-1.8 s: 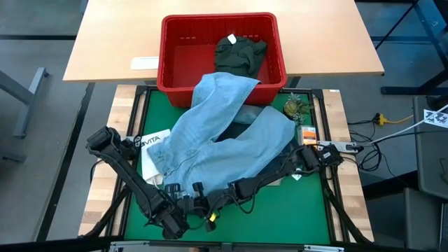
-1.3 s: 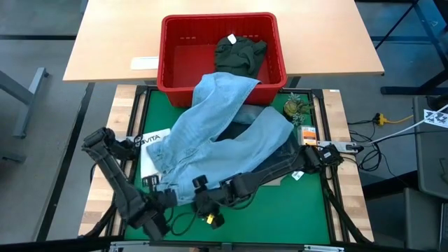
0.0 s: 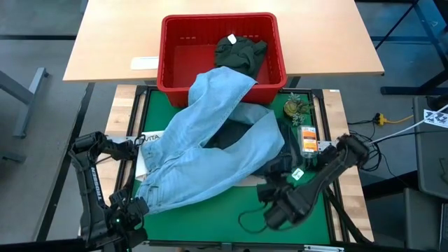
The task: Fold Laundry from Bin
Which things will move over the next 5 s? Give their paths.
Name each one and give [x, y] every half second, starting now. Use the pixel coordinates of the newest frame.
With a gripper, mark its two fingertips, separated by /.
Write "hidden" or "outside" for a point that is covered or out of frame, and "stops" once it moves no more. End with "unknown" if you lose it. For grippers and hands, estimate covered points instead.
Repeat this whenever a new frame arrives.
light blue jeans: [206, 149] [206, 149] [206, 149] [206, 149] [206, 154] [206, 160] [206, 165] stops
left gripper: [145, 208]/[143, 205] [146, 208]/[144, 205] [146, 208]/[145, 205] [146, 208]/[145, 205] [145, 209]/[143, 206] [143, 210]/[142, 207] [141, 211]/[140, 208] [140, 214]/[138, 210] [139, 218]/[137, 211] [158, 219]/[153, 203] [179, 214]/[175, 198]
right gripper: [260, 200]/[259, 186] [257, 184]/[262, 171] [255, 175]/[265, 163] [251, 174]/[255, 169] [258, 184]/[259, 181] [268, 197]/[268, 193] [277, 210]/[277, 206] [278, 214]/[278, 205] [277, 215]/[276, 202] [267, 173]/[265, 159] [260, 119]/[258, 106]

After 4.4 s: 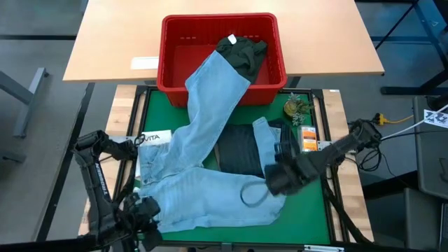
left gripper: [153, 220]/[148, 204] [175, 215]/[171, 199] [189, 209]/[184, 194] [194, 202]/[189, 188] [198, 193]/[191, 181] [195, 186]/[190, 178] [193, 180]/[189, 174] [192, 176]/[189, 172] stops
right gripper: [268, 184]/[267, 170] [261, 130]/[260, 116] [260, 122]/[260, 108] [259, 122]/[258, 111] [263, 127]/[265, 123] [278, 140]/[279, 135] [293, 152]/[294, 148] [302, 160]/[302, 155] [298, 166]/[299, 154] [291, 174]/[292, 159] [284, 179]/[285, 163]

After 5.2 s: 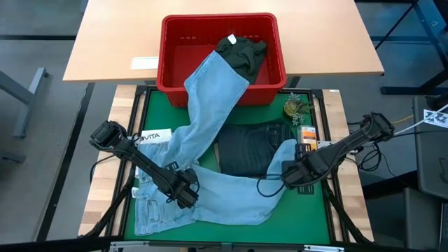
left gripper: [192, 176]/[189, 172] [192, 176]/[189, 172] [192, 176]/[189, 172] [194, 176]/[191, 172] [210, 182]/[207, 175] [240, 194]/[241, 183] [252, 199]/[254, 190] [254, 199]/[258, 191] [256, 181]/[257, 177] [256, 173]/[257, 170] [259, 173]/[260, 167]
right gripper: [282, 180]/[283, 165] [278, 180]/[279, 176] [306, 199]/[308, 196] [327, 216]/[329, 214] [320, 223]/[323, 221] [320, 225]/[323, 222] [319, 224]/[322, 222] [319, 224]/[322, 222] [323, 222]/[325, 220] [330, 225]/[332, 223] [332, 235]/[335, 234]

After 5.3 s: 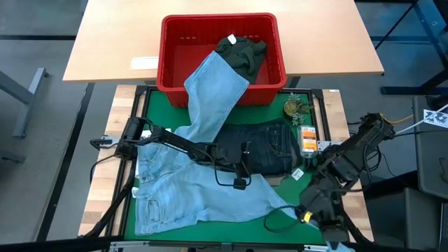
light blue jeans: [208, 172] [205, 172] [203, 172] [201, 171] [200, 169] stops
left gripper: [260, 173]/[262, 165] [249, 184]/[249, 175] [237, 195]/[237, 185] [226, 203]/[225, 192] [215, 206]/[214, 194] [204, 209]/[204, 197] [204, 212]/[204, 202] [216, 213]/[215, 204] [226, 215]/[226, 203] [228, 217]/[228, 199] [225, 215]/[225, 198]
right gripper: [332, 243]/[335, 241] [312, 239]/[315, 238] [291, 236]/[295, 235] [269, 226]/[273, 226] [243, 207]/[247, 208] [218, 188]/[221, 190] [236, 185]/[244, 191] [264, 187]/[270, 185] [280, 205]/[279, 192] [290, 219]/[287, 205] [289, 220]/[286, 207]

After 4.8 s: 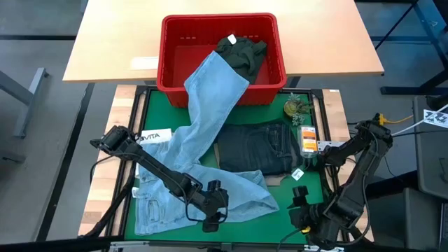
left gripper: [227, 216]/[227, 197] [222, 213]/[222, 200] [220, 211]/[220, 204] [219, 209]/[219, 206] [219, 209]/[219, 206] [219, 209]/[219, 206] [216, 210]/[216, 206] [208, 210]/[208, 206] [204, 212]/[204, 207] [203, 213]/[203, 202] [207, 203]/[207, 190]
right gripper: [290, 221]/[287, 208] [287, 219]/[285, 206] [285, 218]/[282, 204] [284, 219]/[280, 205] [281, 217]/[279, 204] [278, 214]/[277, 203] [277, 212]/[277, 206] [279, 211]/[279, 208] [282, 215]/[282, 211] [284, 219]/[284, 213] [279, 220]/[279, 211]

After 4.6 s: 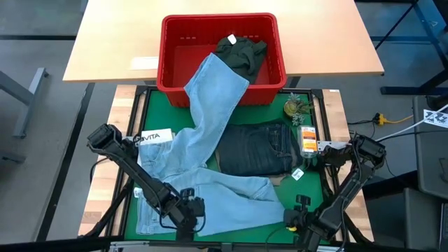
left gripper: [203, 213]/[202, 200] [209, 199]/[208, 186] [215, 186]/[214, 172] [216, 184]/[216, 170] stops
right gripper: [284, 220]/[284, 213] [277, 219]/[277, 210] [270, 219]/[270, 206] [257, 209]/[256, 196] [250, 197]/[249, 185] [253, 190]/[253, 181] [257, 184]/[257, 178] [262, 179]/[262, 175] [261, 180]/[262, 173] [259, 182]/[261, 172] [256, 183]/[260, 171]

